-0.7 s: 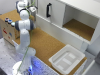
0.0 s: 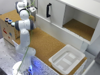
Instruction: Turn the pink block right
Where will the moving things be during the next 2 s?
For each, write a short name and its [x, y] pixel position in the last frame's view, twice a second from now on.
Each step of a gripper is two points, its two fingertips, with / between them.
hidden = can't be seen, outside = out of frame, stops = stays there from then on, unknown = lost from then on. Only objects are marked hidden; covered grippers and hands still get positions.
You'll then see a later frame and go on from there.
gripper: [28, 16]/[26, 17] [27, 15]/[25, 16] [26, 15]/[24, 15] [25, 15]/[23, 15] [27, 16]/[25, 15]

